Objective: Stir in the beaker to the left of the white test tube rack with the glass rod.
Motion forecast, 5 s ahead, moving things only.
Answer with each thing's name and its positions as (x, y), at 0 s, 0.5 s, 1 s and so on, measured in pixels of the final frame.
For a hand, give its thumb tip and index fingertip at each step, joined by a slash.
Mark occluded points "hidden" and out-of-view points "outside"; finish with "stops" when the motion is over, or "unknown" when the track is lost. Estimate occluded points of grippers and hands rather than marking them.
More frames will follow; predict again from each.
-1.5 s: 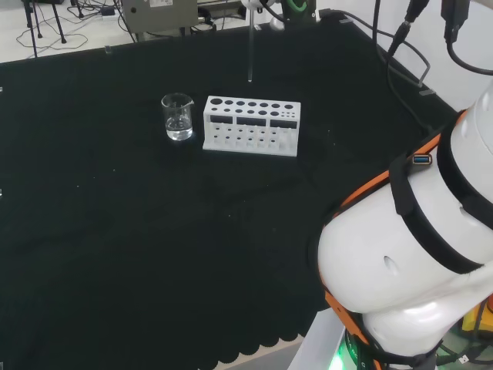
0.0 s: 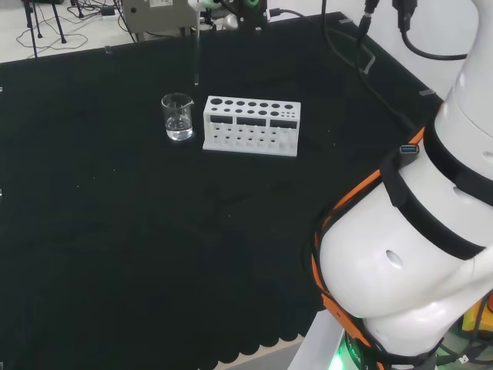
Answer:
glass rod: (197, 42) (187, 48) (177, 55) (176, 71) (180, 81) (179, 84) (179, 86) (182, 79) (183, 74) (175, 75) (171, 75)
five-fingered robot hand: (201, 7)/(194, 5) (191, 13)/(184, 12) (181, 19)/(173, 18) (179, 36)/(171, 34) (183, 48)/(175, 46) (183, 50)/(174, 49) (182, 53)/(173, 51) (185, 46)/(177, 44) (186, 40)/(179, 38) (179, 41)/(171, 39) (175, 41)/(166, 40)

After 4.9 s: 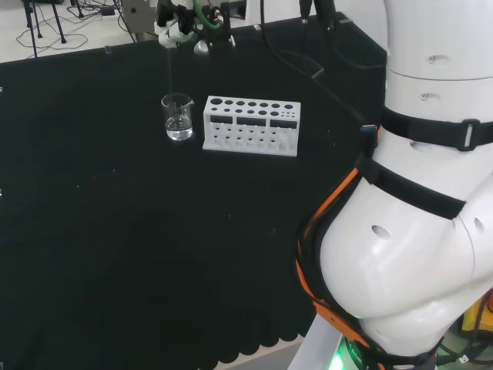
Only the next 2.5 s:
glass rod: (169, 76) (178, 73) (187, 71) (177, 78) (169, 76) (180, 77)
five-fingered robot hand: (173, 42)/(164, 40) (183, 40)/(175, 38) (193, 38)/(185, 36) (179, 44)/(170, 42) (172, 42)/(163, 40) (183, 43)/(175, 42)

